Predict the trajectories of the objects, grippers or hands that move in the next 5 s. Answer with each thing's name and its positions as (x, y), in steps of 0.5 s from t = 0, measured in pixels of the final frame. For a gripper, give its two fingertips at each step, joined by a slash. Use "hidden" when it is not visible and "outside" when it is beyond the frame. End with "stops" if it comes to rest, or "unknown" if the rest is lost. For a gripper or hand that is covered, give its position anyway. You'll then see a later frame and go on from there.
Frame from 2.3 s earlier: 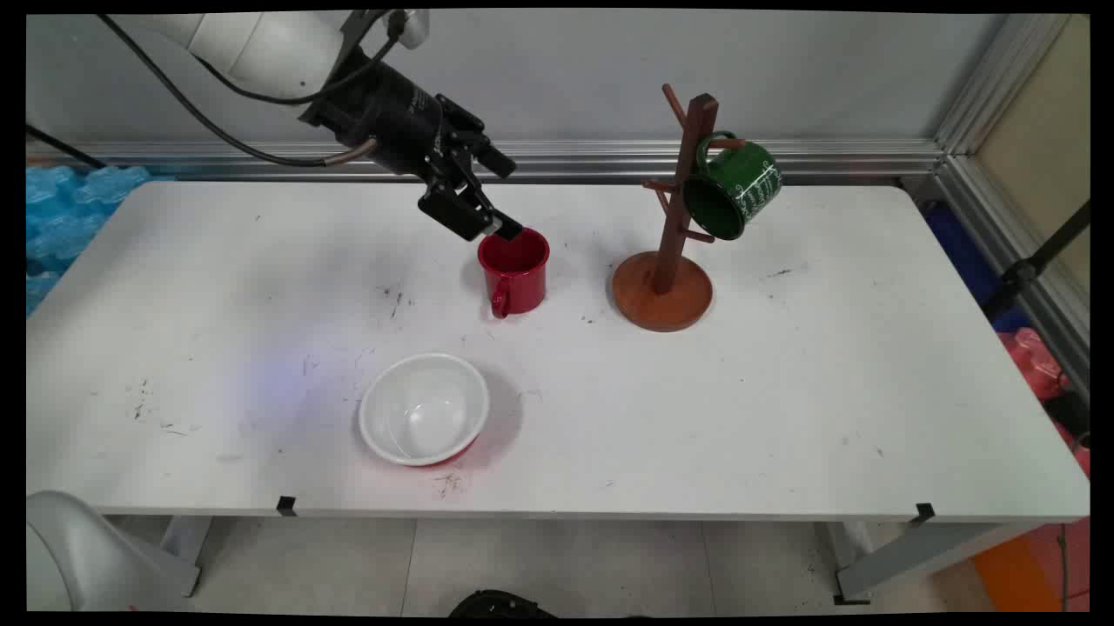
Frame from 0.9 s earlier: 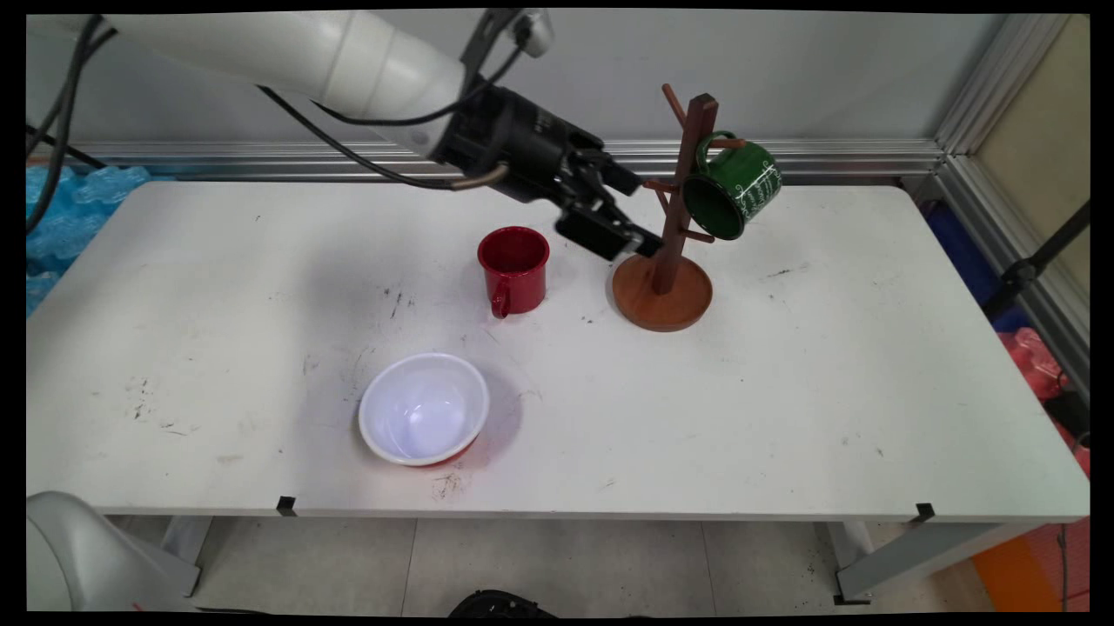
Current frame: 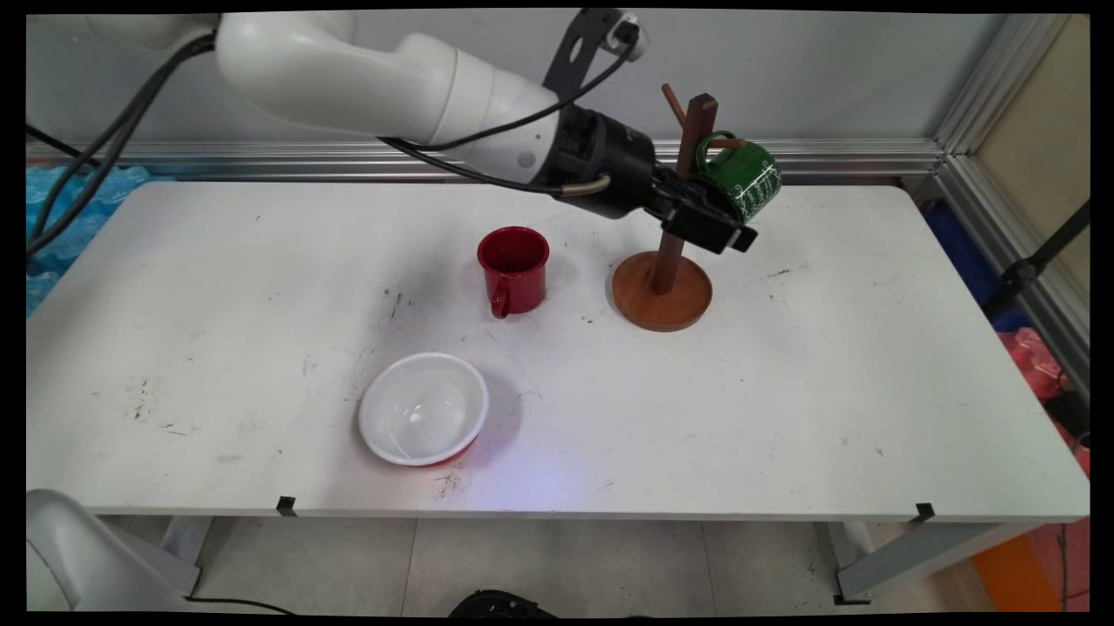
robot gripper: (750, 242)/(712, 193) (768, 240)/(725, 196) (780, 235)/(730, 195) (790, 229)/(735, 191) (799, 222)/(739, 186) (806, 214)/(744, 182) (796, 207)/(750, 184) (770, 201)/(758, 193) (764, 198)/(754, 191) stops

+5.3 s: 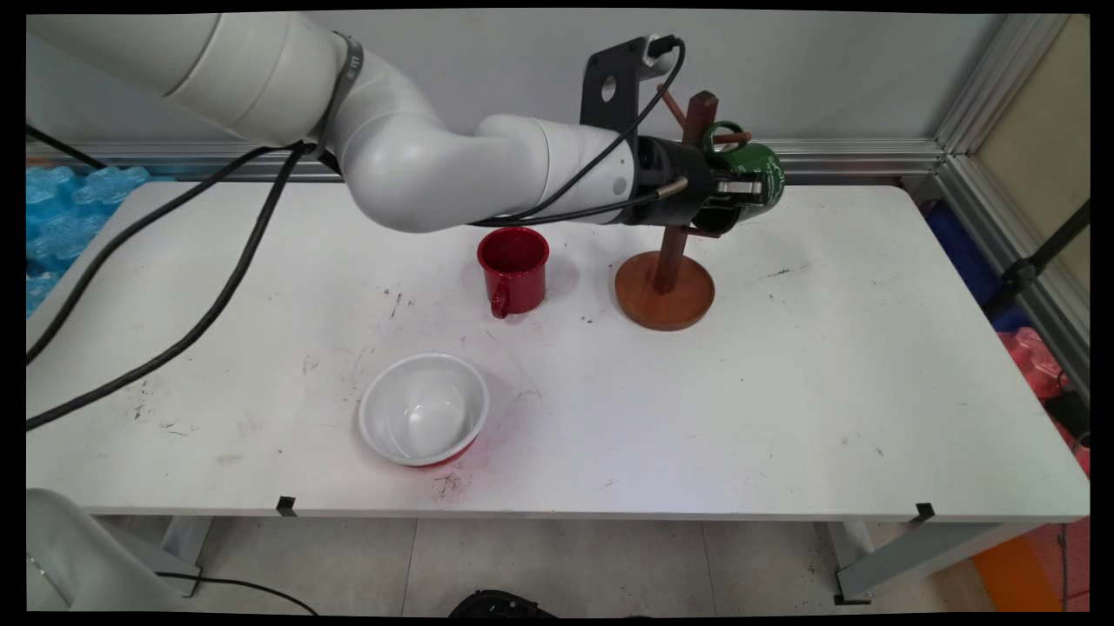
green mug with white lettering: (735, 183) (735, 178) (744, 176) (752, 175) (758, 181) (758, 192) (743, 198) (708, 194) (660, 190) (624, 198) (587, 206)
robot gripper: (764, 188)/(754, 183) (764, 184)/(753, 178) (770, 180)/(759, 175) (778, 177)/(767, 171) (781, 186)/(771, 179) (779, 205)/(769, 197) (764, 221)/(755, 211) (726, 222)/(720, 211) (674, 222)/(670, 210) (635, 232)/(632, 220) (597, 243)/(593, 231)

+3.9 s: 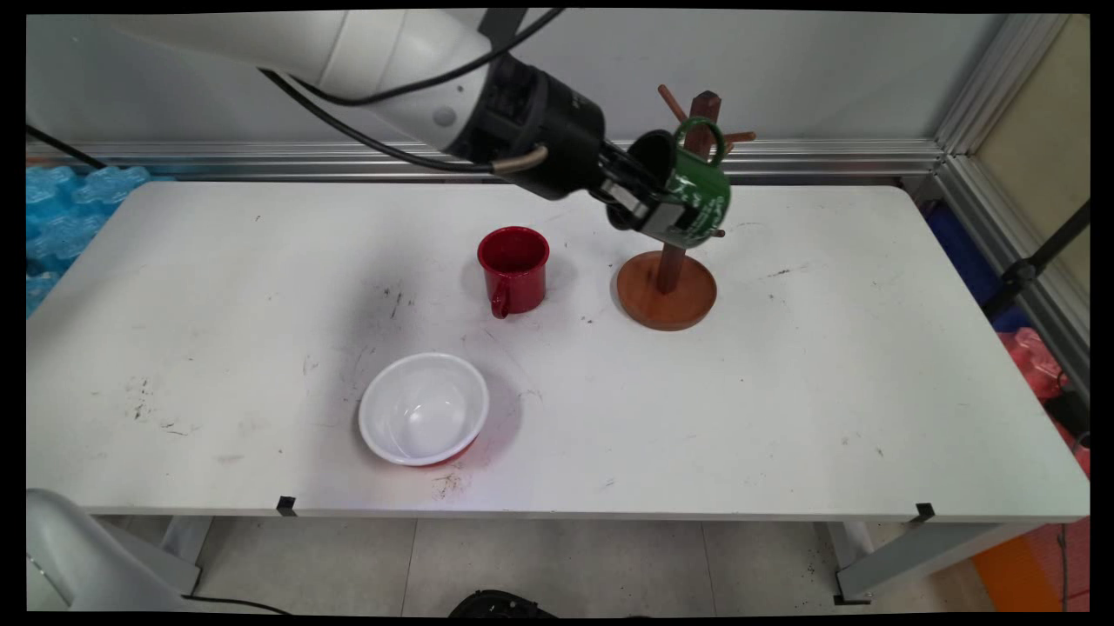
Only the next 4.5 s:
green mug with white lettering: (670, 188) (634, 196) (597, 203) (567, 226) (550, 278) (544, 302) (539, 325) (537, 345) (545, 350) (547, 353)
robot gripper: (684, 219)/(681, 207) (646, 230)/(642, 217) (607, 240)/(604, 228) (576, 263)/(572, 251) (560, 311)/(555, 299) (563, 334)/(548, 314) (565, 357)/(540, 329) (570, 377)/(536, 342) (578, 381)/(544, 347) (578, 383)/(545, 349)

